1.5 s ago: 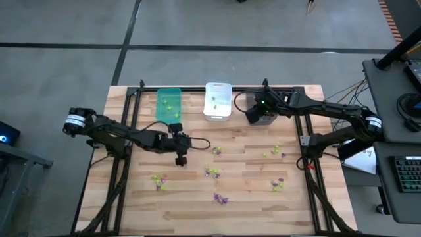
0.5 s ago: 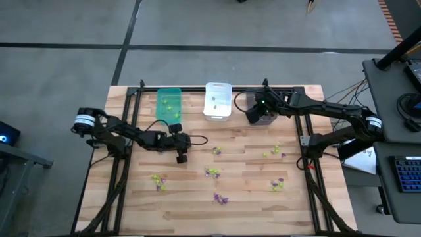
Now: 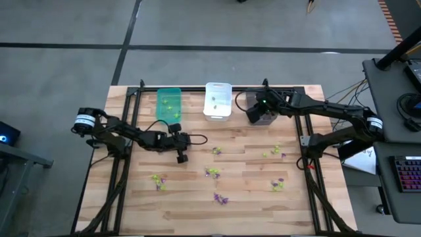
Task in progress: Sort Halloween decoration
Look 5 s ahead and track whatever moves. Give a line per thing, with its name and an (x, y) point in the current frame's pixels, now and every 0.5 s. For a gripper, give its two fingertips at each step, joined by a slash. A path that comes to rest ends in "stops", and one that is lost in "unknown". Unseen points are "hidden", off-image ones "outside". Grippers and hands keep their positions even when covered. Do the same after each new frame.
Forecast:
small gray Halloween trinket: hidden hidden (208, 129) hidden hidden hidden hidden hidden hidden (222, 103) (222, 103)
robot's left gripper: (190, 142)/(190, 142) (193, 137)/(193, 137) (207, 127)/(207, 127) (214, 109)/(214, 109) (217, 98)/(217, 98) (219, 101)/(219, 101) (217, 98)/(218, 100) (216, 98)/(218, 102) (221, 106)/(222, 110) (207, 126)/(209, 131) (205, 136)/(206, 140)
robot's right gripper: (254, 106)/(256, 104) (254, 105)/(256, 103) (247, 114)/(250, 112) (245, 134)/(246, 131) (245, 137)/(247, 133) (245, 137)/(247, 134) (246, 137)/(247, 134) (246, 137)/(247, 134) (243, 143)/(245, 140) (251, 147)/(254, 144) (263, 151)/(265, 149)

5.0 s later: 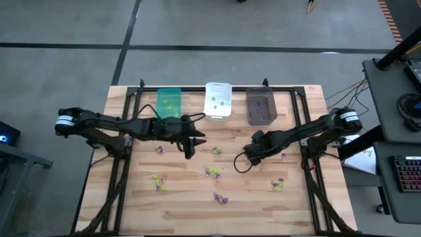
robot's left gripper: (205, 136)/(206, 140) (207, 135)/(208, 140) (207, 136)/(208, 140) (207, 134)/(208, 139) (207, 134)/(209, 139) (203, 128)/(204, 133) (190, 118)/(191, 124) (178, 109)/(180, 114) (173, 108)/(175, 113) (172, 112)/(174, 117) (166, 126)/(169, 130)
robot's right gripper: (263, 151)/(265, 149) (263, 154)/(265, 152) (260, 155)/(263, 152) (261, 155)/(262, 154) (259, 153)/(259, 153) (236, 149)/(236, 149) (211, 125)/(211, 125) (188, 104)/(188, 104) (171, 101)/(171, 101) (168, 106)/(170, 103) (186, 121)/(187, 117)

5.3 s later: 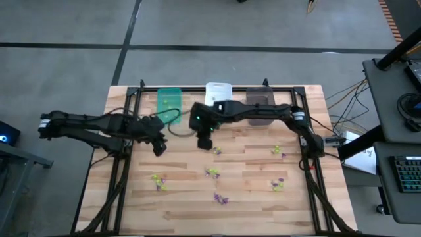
robot's left gripper: (164, 137)/(167, 141) (162, 150)/(163, 155) (161, 150)/(161, 155) (162, 151)/(162, 156) (162, 150)/(162, 154) (166, 154)/(166, 154) (165, 154)/(165, 154) (163, 151)/(163, 156) (162, 150)/(162, 155) (164, 152)/(164, 153) (173, 154)/(173, 154)
robot's right gripper: (197, 136)/(198, 132) (216, 148)/(216, 145) (224, 148)/(224, 145) stops

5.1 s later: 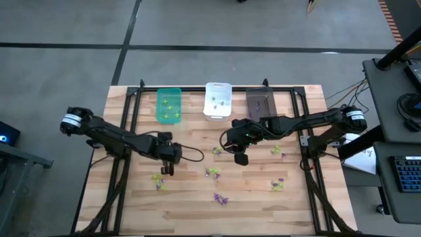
robot's left gripper: (174, 154)/(174, 154) (189, 153)/(189, 153) (199, 152)/(199, 152) (205, 152)/(205, 152) (206, 152)/(206, 152) (206, 152)/(206, 152) (206, 151)/(206, 152) (205, 150)/(205, 154) stops
robot's right gripper: (225, 149)/(224, 147) (217, 150)/(216, 147) (205, 151)/(205, 148) (207, 154)/(205, 146) (206, 153)/(205, 147) (206, 152)/(206, 151) (207, 152)/(207, 151) (210, 149)/(210, 149) (248, 107)/(248, 106) (259, 94)/(260, 94) (258, 96)/(259, 95)

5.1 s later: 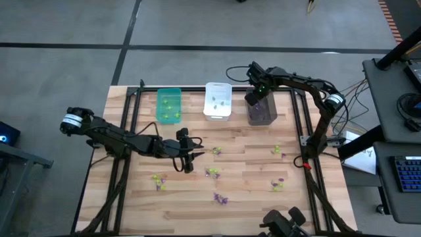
robot's left gripper: (203, 148)/(204, 152) (198, 149)/(200, 153) (164, 144)/(166, 147) (158, 147)/(160, 149) (155, 149)/(159, 152) (155, 150)/(160, 152) (156, 150)/(160, 152) (157, 150)/(160, 152) (158, 152)/(160, 154) (163, 154)/(165, 156) (162, 152)/(166, 154)
robot's right gripper: (257, 96)/(260, 95) (257, 93)/(260, 91) (249, 97)/(251, 95) (246, 100)/(248, 98) stops

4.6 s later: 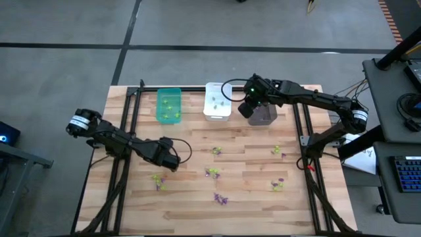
robot's left gripper: (163, 153)/(166, 155) (161, 152)/(166, 154) (163, 153)/(165, 155) (167, 153)/(167, 153) (182, 142)/(182, 142) (205, 113)/(205, 113) (213, 94)/(213, 94) (214, 94)/(214, 94) (216, 101)/(216, 101) (208, 122)/(208, 122) (205, 134)/(205, 134)
robot's right gripper: (246, 101)/(248, 98) (245, 101)/(247, 99) (245, 102)/(247, 100) (246, 103)/(248, 100) (246, 109)/(248, 107) (247, 120)/(248, 117) (247, 123)/(248, 120) (247, 123)/(248, 120) (250, 133)/(252, 131) (257, 149)/(259, 147) (275, 147)/(278, 145)

